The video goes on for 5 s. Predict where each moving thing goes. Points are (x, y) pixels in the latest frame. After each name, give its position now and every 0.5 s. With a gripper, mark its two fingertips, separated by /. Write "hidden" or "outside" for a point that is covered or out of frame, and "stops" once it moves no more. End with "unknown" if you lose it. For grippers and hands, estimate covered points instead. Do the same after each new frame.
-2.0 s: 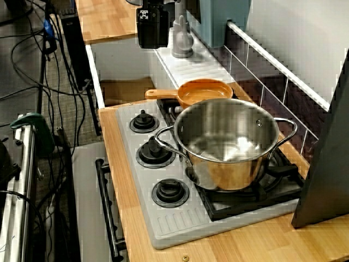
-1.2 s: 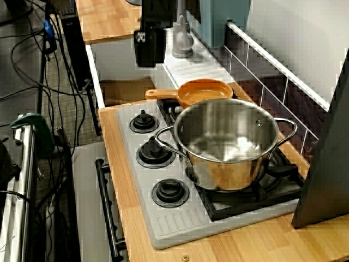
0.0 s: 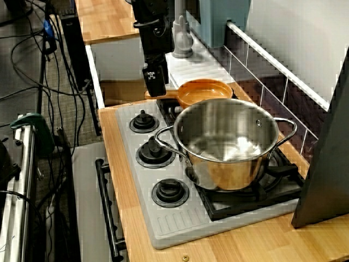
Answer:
orange frying pan: (198, 96) (198, 96) (198, 96) (198, 96) (198, 96) (198, 96) (195, 90) (193, 71) (204, 60) (222, 58) (229, 52)
black robot gripper: (158, 96)/(162, 83) (154, 96)/(158, 83) (151, 98)/(156, 85) (153, 103)/(157, 88) (154, 106)/(159, 90) (154, 108)/(159, 97) (150, 100)/(154, 93) (143, 80)/(147, 75) (153, 73)/(157, 66) (169, 75)/(172, 68) (176, 73)/(178, 66)

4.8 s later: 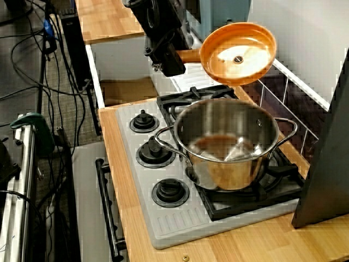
orange frying pan: (230, 54) (228, 49) (227, 44) (226, 43) (227, 45) (225, 45) (217, 41) (209, 37) (202, 41) (195, 47) (192, 41)
black robot gripper: (175, 74)/(178, 67) (177, 71)/(178, 64) (178, 68)/(179, 61) (177, 64)/(178, 56) (173, 58)/(175, 51) (169, 52)/(173, 46) (166, 42)/(170, 38) (162, 33)/(167, 30) (159, 34)/(163, 32) (155, 38)/(160, 37) (150, 38)/(155, 35)

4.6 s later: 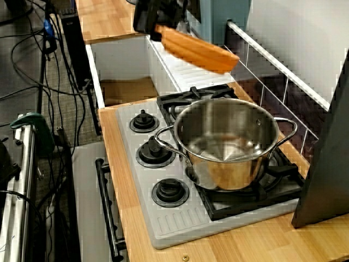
orange frying pan: (194, 48) (192, 40) (190, 31) (188, 23) (179, 11) (179, 22) (188, 51) (197, 72) (201, 83) (196, 92) (193, 99)
black robot gripper: (154, 39)/(159, 38) (149, 37)/(154, 35) (144, 35)/(148, 32) (139, 33)/(143, 29) (131, 29)/(138, 24) (135, 39)/(141, 35) (141, 62)/(145, 57) (149, 79)/(153, 73) (155, 87)/(159, 81) (151, 94)/(155, 88) (144, 85)/(153, 80)

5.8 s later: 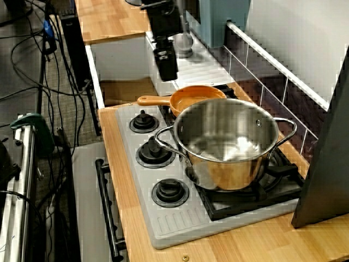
orange frying pan: (191, 102) (191, 102) (191, 102) (188, 104) (183, 107) (181, 109) stops
black robot gripper: (168, 80)/(171, 76) (183, 78)/(184, 73) (182, 92)/(183, 85) (181, 96)/(182, 91) (179, 97)/(180, 94) (174, 95)/(176, 90) (171, 87)/(173, 81) (173, 86)/(178, 79) (178, 92)/(184, 83) (183, 101)/(187, 91) (184, 105)/(188, 96)

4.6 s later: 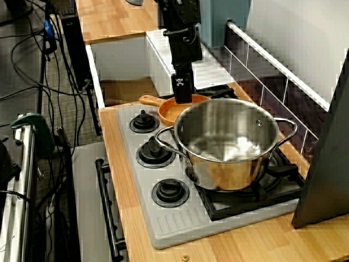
orange frying pan: (181, 110) (181, 110) (178, 108) (172, 103) (170, 78) (172, 62) (178, 55) (188, 51) (194, 56) (195, 60) (195, 55)
black robot gripper: (183, 103)/(188, 93) (185, 106)/(188, 97) (182, 104)/(184, 100) (176, 98)/(178, 94) (175, 74)/(177, 71) (176, 59)/(179, 56) (182, 51)/(184, 49) (192, 44)/(192, 41) (196, 48)/(196, 44) (197, 52)/(196, 48) (195, 48)/(194, 45)

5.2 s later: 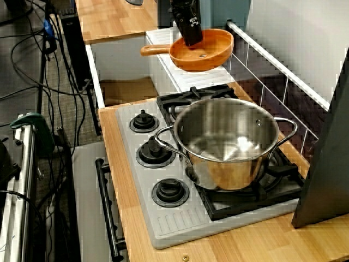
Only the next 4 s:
orange frying pan: (195, 50) (193, 62) (191, 76) (188, 87) (189, 94) (189, 97) stops
black robot gripper: (195, 44)/(193, 42) (192, 56)/(190, 54) (191, 69)/(188, 66) (188, 78)/(185, 75) (184, 77)/(181, 73) (182, 77)/(180, 72) (178, 83)/(186, 74) (173, 94)/(187, 82) (166, 108)/(185, 96)

